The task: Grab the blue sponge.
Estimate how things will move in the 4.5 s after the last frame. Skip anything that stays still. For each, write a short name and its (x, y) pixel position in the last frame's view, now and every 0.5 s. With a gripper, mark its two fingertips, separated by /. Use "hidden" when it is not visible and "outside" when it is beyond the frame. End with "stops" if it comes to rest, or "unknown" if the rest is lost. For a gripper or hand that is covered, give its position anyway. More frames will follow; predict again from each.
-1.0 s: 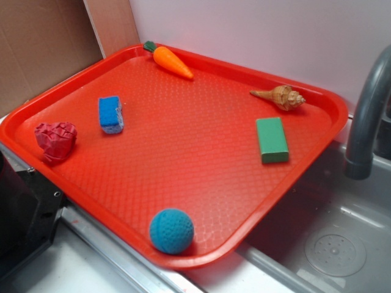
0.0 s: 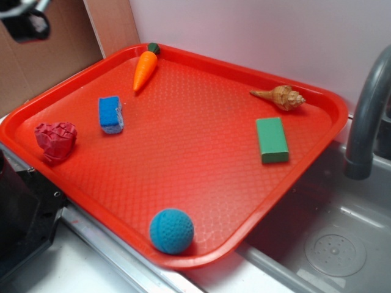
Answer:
blue sponge: (111, 115) (111, 115) (111, 115) (118, 115) (125, 115) (125, 115) (125, 115) (125, 115) (124, 115) (64, 65)
crumpled red paper: (56, 141) (56, 141) (56, 141) (44, 143) (32, 146) (69, 155) (70, 153) stops
robot's right gripper: outside/(42, 40) (38, 89)/(85, 82) (80, 122)/(123, 118) (92, 142)/(131, 140) (67, 129)/(93, 134) (50, 119)/(84, 126) (72, 102)/(98, 117) (115, 101)/(127, 123) (122, 119)/(130, 133) (60, 82)/(72, 90)

